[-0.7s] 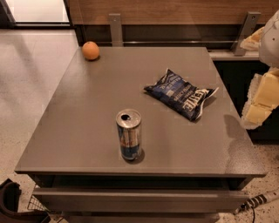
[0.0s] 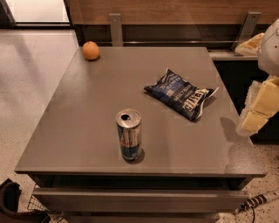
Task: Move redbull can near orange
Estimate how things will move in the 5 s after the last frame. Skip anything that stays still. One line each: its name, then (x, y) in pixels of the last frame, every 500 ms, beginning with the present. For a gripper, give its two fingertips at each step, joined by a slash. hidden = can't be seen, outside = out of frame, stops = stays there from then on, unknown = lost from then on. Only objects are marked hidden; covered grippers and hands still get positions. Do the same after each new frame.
robot gripper: (236, 51)/(240, 133) (218, 64)/(221, 144) (200, 78)/(202, 155) (183, 87)/(184, 159) (170, 95)/(171, 161) (160, 100)/(160, 163) (151, 100)/(151, 167) (142, 100)/(141, 169) (133, 104)/(132, 165) (126, 117)/(124, 147) (125, 121)/(122, 144)

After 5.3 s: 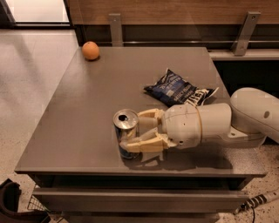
Red Bull can: (128, 135) (128, 126) (133, 100) (140, 66) (150, 37) (147, 32) (137, 33) (120, 40) (119, 41) (116, 45) (116, 47)
robot gripper: (124, 122)/(121, 145) (125, 114)/(122, 136) (129, 88)/(126, 106) (136, 57)/(133, 70) (146, 31)/(142, 39) (143, 26)/(139, 34) (133, 27)/(130, 34) (116, 35)/(113, 42) (115, 36)/(112, 43) (113, 39)/(110, 46) (112, 41)/(109, 48)

